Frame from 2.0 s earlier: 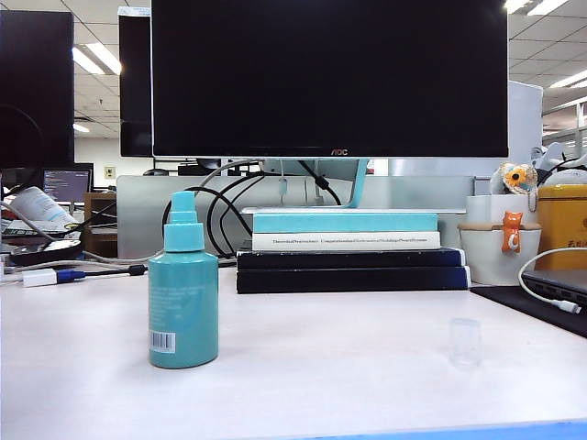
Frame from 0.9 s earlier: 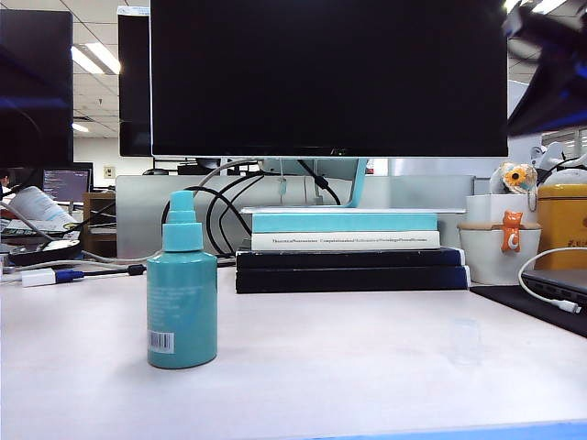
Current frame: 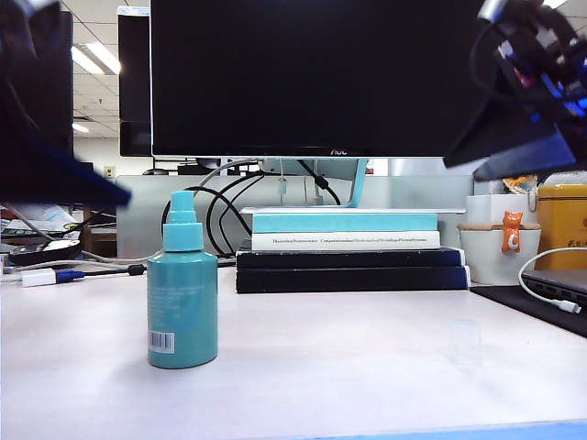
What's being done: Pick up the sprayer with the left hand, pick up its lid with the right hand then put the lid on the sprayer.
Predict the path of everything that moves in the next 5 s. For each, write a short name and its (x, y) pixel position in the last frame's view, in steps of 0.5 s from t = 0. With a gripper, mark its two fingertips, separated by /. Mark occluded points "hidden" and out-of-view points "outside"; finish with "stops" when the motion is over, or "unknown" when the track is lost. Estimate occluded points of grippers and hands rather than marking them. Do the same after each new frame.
teal spray bottle: (182, 286) (182, 286) (183, 286) (186, 288) (187, 288) (188, 288) (189, 287) (189, 287) (191, 286) (198, 283) (255, 293)
clear plastic lid: (465, 342) (465, 342) (465, 342) (465, 342) (465, 342) (465, 342) (464, 341) (458, 335) (389, 243) (303, 137) (284, 140)
left gripper: (130, 196)/(105, 201) (161, 271)/(142, 255) (184, 278)/(166, 263) (187, 282)/(176, 269) (189, 282)/(177, 269) (190, 282)/(178, 269) (191, 281)/(179, 269) (191, 281)/(179, 269) (192, 280)/(181, 267) (197, 276)/(187, 264) (250, 286)/(239, 272)
right gripper: (445, 163)/(474, 176) (442, 170)/(470, 185) (452, 206)/(480, 220) (457, 263)/(488, 279) (442, 300)/(482, 318) (447, 318)/(488, 326) (446, 335)/(485, 343) (438, 338)/(466, 344) (369, 241)/(392, 252) (282, 126)/(305, 148) (264, 131)/(291, 152)

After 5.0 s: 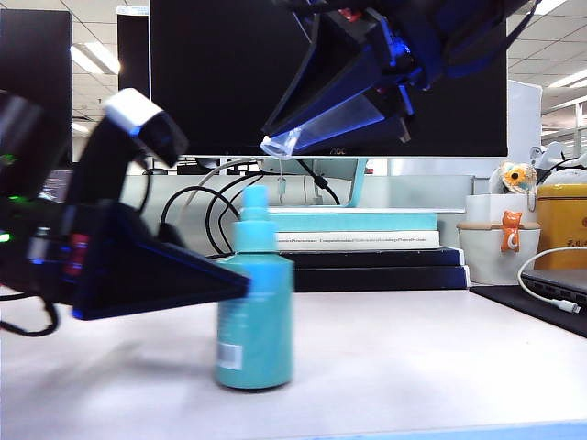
teal spray bottle: (255, 293) (265, 289) (266, 289) (270, 289) stops
clear plastic lid: (284, 140) (291, 144) (297, 154) (281, 164) (278, 172) (277, 175) (271, 198) stops
left gripper: (249, 286)/(238, 272) (263, 283)/(251, 269) (264, 283)/(252, 269) (268, 283)/(255, 269) (270, 283)/(257, 269) (270, 283)/(257, 270) (271, 284)/(258, 270) (271, 284)/(258, 270) (263, 291)/(244, 274) (209, 261)/(189, 252) (136, 196)/(114, 198)
right gripper: (264, 131)/(291, 152) (271, 137)/(299, 156) (279, 149)/(306, 164) (263, 159)/(291, 173) (261, 171)/(290, 182) (260, 175)/(290, 185) (247, 191)/(287, 210) (257, 159)/(317, 180) (320, 91)/(377, 113) (408, 100)/(468, 111) (436, 91)/(509, 97)

